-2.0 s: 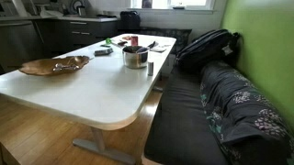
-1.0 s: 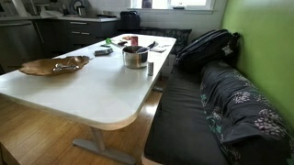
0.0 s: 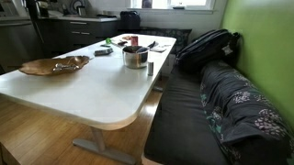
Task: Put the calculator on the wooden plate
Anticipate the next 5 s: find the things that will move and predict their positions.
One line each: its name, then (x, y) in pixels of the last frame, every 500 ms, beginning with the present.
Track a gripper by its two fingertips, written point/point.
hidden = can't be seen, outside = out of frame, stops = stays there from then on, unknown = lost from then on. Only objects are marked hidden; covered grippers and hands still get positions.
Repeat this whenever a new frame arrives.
gripper: (46, 17)/(36, 21) (86, 21)/(78, 31) (91, 21)/(84, 30) (108, 30)/(97, 33) (111, 35)/(99, 36) (103, 47)/(93, 45) (110, 48)/(99, 47) (116, 48)/(106, 47) (120, 46)/(110, 45) (114, 47)/(104, 44) (115, 52)/(105, 49)

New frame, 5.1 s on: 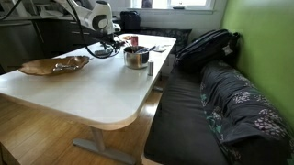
grey calculator: (103, 52) (103, 52) (103, 52) (103, 52) (103, 52) (102, 46) (95, 37) (84, 31) (68, 37) (67, 49) (66, 58)
gripper: (116, 52)/(106, 49) (117, 52)/(109, 46) (115, 54)/(108, 46) (114, 55)/(106, 47) (111, 52)/(107, 49) (109, 46)/(107, 45) (104, 37)/(103, 35) (95, 28)/(94, 27) (83, 34)/(81, 32) (80, 48)/(77, 46) (77, 49)/(74, 47)

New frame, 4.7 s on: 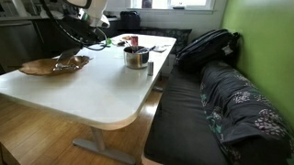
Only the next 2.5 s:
grey calculator: (68, 54) (65, 60) (63, 65) (63, 65) (60, 66) (58, 67)
gripper: (82, 49)/(79, 47) (74, 50)/(71, 49) (72, 55)/(69, 54) (73, 57)/(70, 55) (73, 62)/(69, 59) (86, 55)/(75, 47)

